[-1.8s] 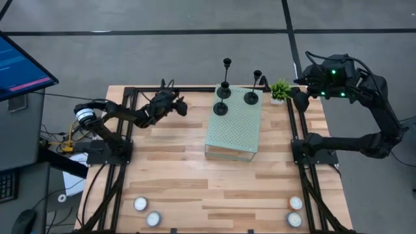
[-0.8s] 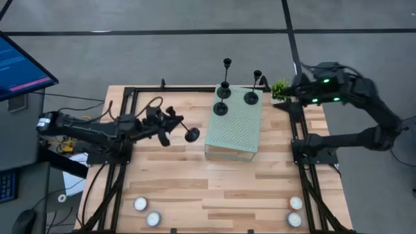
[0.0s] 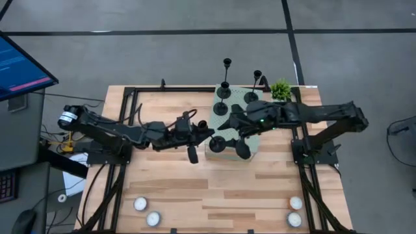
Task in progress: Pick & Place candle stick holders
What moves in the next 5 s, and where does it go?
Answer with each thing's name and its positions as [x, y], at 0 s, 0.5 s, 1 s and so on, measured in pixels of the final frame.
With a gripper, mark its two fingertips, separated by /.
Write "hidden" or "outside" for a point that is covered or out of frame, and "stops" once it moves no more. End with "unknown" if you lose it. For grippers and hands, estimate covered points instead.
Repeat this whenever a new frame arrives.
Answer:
black candlestick holder: [212, 138] [213, 137] [214, 136] [240, 119] [255, 109] [255, 107] [251, 108] stops
left gripper: [214, 130]/[214, 133] [215, 129]/[216, 132] [215, 128]/[216, 131] [213, 129]/[214, 138] [206, 124]/[208, 135] [202, 118]/[203, 127] [201, 120]/[203, 129] [199, 125]/[202, 136] [191, 136]/[193, 148] [168, 165]/[162, 175] [146, 193]/[133, 200]
right gripper: [216, 129]/[223, 144] [212, 129]/[216, 138] [210, 131]/[212, 135] [237, 115]/[237, 118] [253, 106]/[253, 109] [253, 105]/[253, 108] [250, 105]/[250, 109] [252, 103]/[249, 111] [256, 101]/[250, 112] [262, 101]/[256, 112] [267, 101]/[261, 112]

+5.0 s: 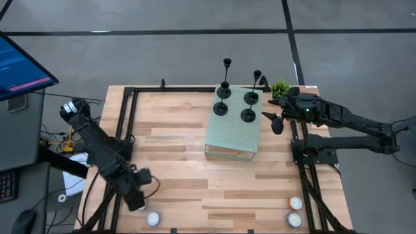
left gripper: [146, 192]/[133, 200] [146, 195]/[133, 203] [145, 197]/[133, 205] [145, 199]/[132, 205] [147, 200]/[133, 205] [147, 199]/[133, 205] [148, 199]/[133, 205] [148, 199]/[133, 206] [148, 200]/[134, 207] stops

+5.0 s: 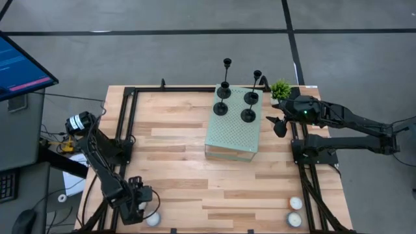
white candle in glass cup: [140, 203] [140, 205] [140, 205] [141, 202] [150, 192] [185, 176] [222, 173] [234, 174] stops
left gripper: [148, 202]/[134, 208] [147, 204]/[133, 209] [146, 204]/[133, 209] [147, 200]/[135, 206] [156, 189]/[145, 198] [179, 151]/[177, 172] [186, 141]/[185, 161] [188, 152]/[187, 166] [194, 160]/[196, 173] [203, 167]/[206, 178] [212, 170]/[214, 177]
right gripper: [271, 106]/[265, 117] [271, 106]/[265, 117] [271, 106]/[265, 117] [271, 106]/[265, 117] [271, 106]/[266, 117] [272, 107]/[266, 118] [271, 117]/[267, 128] [265, 137]/[263, 148] [255, 160]/[254, 172] [247, 174]/[246, 187] [242, 173]/[241, 186]

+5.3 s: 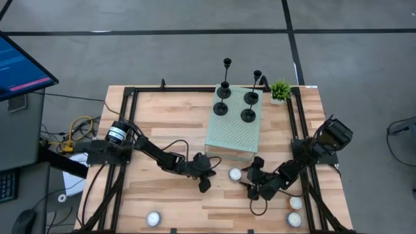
white candle in glass cup: [235, 174] [233, 173] [232, 173] [231, 174] [231, 174] [231, 174] [226, 179] [223, 183] [223, 183] [224, 181] [224, 178]
left gripper: [215, 172]/[216, 174] [218, 169]/[219, 171] [219, 168]/[220, 171] [220, 170]/[220, 171] [220, 170]/[220, 172] [221, 165]/[221, 167] [220, 170]/[220, 172] [218, 175]/[218, 177] stops
right gripper: [240, 169]/[239, 182] [237, 168]/[235, 180] [241, 173]/[238, 184] [247, 178]/[243, 188] [242, 170]/[240, 174] [239, 169]/[239, 171] [238, 181]/[238, 184] [235, 189]/[234, 194] [230, 180]/[226, 192] [226, 174]/[220, 188] [225, 172]/[219, 184]

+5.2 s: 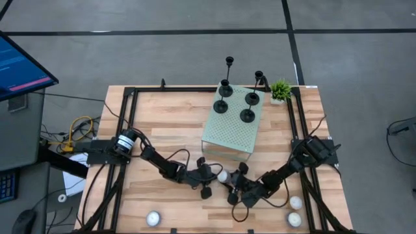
white candle in glass cup: [224, 177] [226, 183] [224, 185] [225, 184] [228, 184] [235, 179] [245, 145] [245, 140] stops
left gripper: [218, 175]/[218, 177] [219, 177]/[219, 179] [219, 178]/[219, 180] [219, 178]/[219, 180] [219, 177]/[219, 179] [216, 173]/[216, 175] [211, 168]/[211, 170] [210, 169]/[210, 171] [209, 170]/[209, 172] [209, 169]/[209, 171] [204, 167]/[204, 169]
right gripper: [225, 172]/[219, 182] [226, 176]/[220, 191] [224, 177]/[220, 192] [220, 175]/[217, 190] [222, 176]/[219, 190] [228, 171]/[226, 185] [239, 136]/[234, 150] [241, 131]/[234, 144] [242, 127]/[235, 139] [246, 127]/[239, 138] [260, 137]/[258, 141]

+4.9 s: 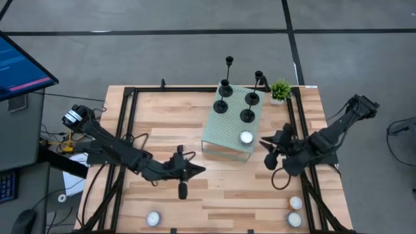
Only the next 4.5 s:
white candle in glass cup: [246, 138] [246, 138] [239, 134] [235, 131] [235, 131] [228, 126] [222, 122] [221, 120] [215, 119] [213, 119]
left gripper: [206, 168]/[206, 170] [195, 163]/[195, 165] [193, 163]/[193, 165] stops
right gripper: [261, 137]/[259, 142] [256, 138]/[255, 140] [244, 134]/[243, 136] [233, 125]/[232, 126] [244, 133]/[243, 134] [232, 130]/[232, 131] [227, 125]/[226, 127] [227, 122]/[227, 124] [225, 122]/[224, 123] [260, 146]/[259, 147]

